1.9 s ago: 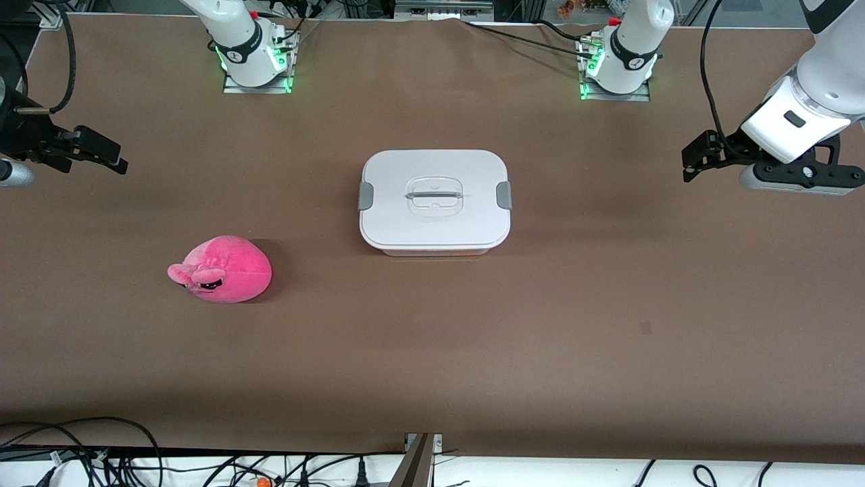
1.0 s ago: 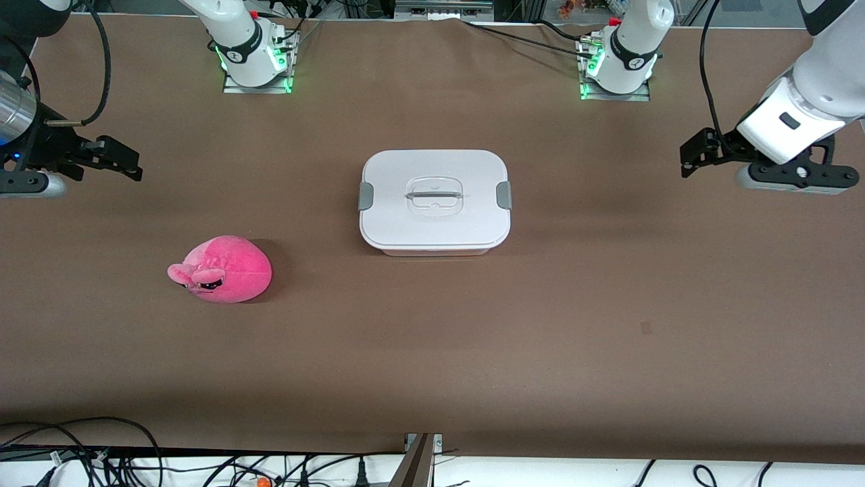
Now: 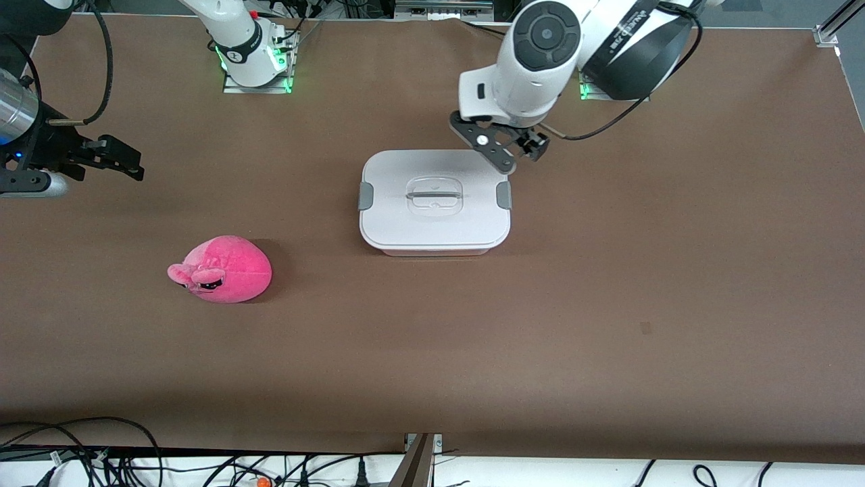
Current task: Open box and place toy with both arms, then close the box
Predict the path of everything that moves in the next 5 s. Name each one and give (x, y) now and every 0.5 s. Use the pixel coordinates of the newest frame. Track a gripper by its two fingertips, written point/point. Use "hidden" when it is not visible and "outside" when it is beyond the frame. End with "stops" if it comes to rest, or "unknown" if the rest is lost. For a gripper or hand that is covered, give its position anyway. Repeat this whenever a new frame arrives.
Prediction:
white box lid with handle: (434, 199) (434, 199) (434, 199) (434, 199) (434, 196) (438, 188) (516, 173) (603, 178) (622, 181) stops
robot's left gripper: (487, 120)/(521, 151) (430, 148)/(447, 185) (424, 168)/(434, 204) (430, 190)/(436, 217) (441, 187)/(441, 190) (440, 180)/(441, 183) (515, 149)/(516, 152) (624, 166)/(626, 169) (640, 171)/(641, 175) stops
robot's right gripper: (85, 175)/(139, 175) (85, 175)/(138, 176) (85, 175)/(138, 176) (86, 175)/(140, 175) (86, 175)/(140, 176) (85, 175)/(139, 176) (82, 177)/(136, 177) (136, 229)/(182, 228) (173, 254)/(212, 255) (189, 267)/(222, 268) (203, 271)/(210, 271)

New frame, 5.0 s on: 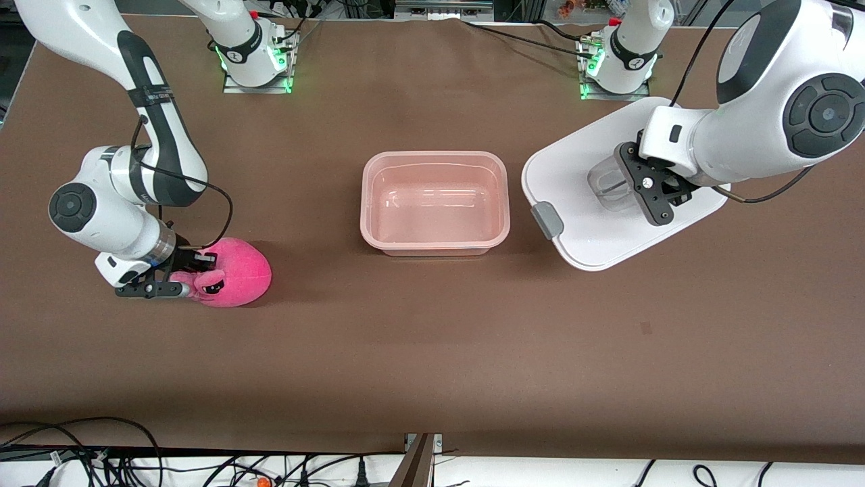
white box lid with handle: (624, 184) (624, 184) (624, 184) (624, 184) (624, 184) (624, 184) (624, 184) (624, 184) (624, 184) (617, 181) (556, 177)
pink plush toy: (224, 272) (222, 267) (268, 251) (319, 226) (370, 201) (397, 193) (408, 209) (418, 213) stops
robot's left gripper: (639, 172)/(641, 176) (638, 172)/(640, 175) (638, 172)/(640, 175) (638, 172)/(639, 175) (638, 172)/(639, 175) (638, 172)/(639, 175) (638, 172)/(640, 175) (638, 172)/(640, 175) (637, 172)/(639, 175) (632, 170)/(634, 174) (564, 161)/(565, 165)
robot's right gripper: (203, 272)/(209, 272) (200, 269)/(204, 269) (247, 251)/(251, 249) (353, 214)/(356, 211) (383, 186)/(386, 183) (404, 186)/(405, 183) (412, 208)/(413, 204) (421, 223)/(429, 209) (431, 233)/(453, 204) (345, 252)/(383, 225) (196, 236)/(248, 218)

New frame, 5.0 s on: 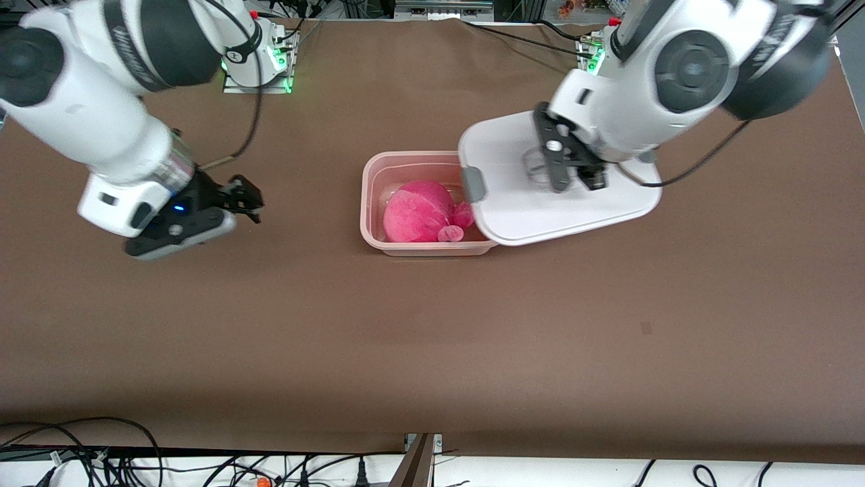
white box lid with handle: (560, 176) (489, 191) (443, 201) (437, 201) stops
robot's left gripper: (571, 161)/(572, 164) (480, 200)/(480, 203) (445, 190)/(445, 193) (445, 197)/(445, 199) (441, 193)/(441, 195) (441, 192)/(441, 195) (443, 185)/(443, 200) (506, 162)/(523, 206) (617, 175)/(660, 211) (672, 203)/(729, 220) (687, 187)/(742, 196)
robot's right gripper: (202, 238)/(254, 220) (131, 205)/(184, 198) (102, 170)/(153, 167) (104, 173)/(156, 170) (102, 174)/(155, 171) (104, 170)/(156, 168) (100, 170)/(153, 167) (100, 169)/(153, 167) (99, 169)/(151, 167) (103, 169)/(155, 167) (107, 166)/(159, 163)

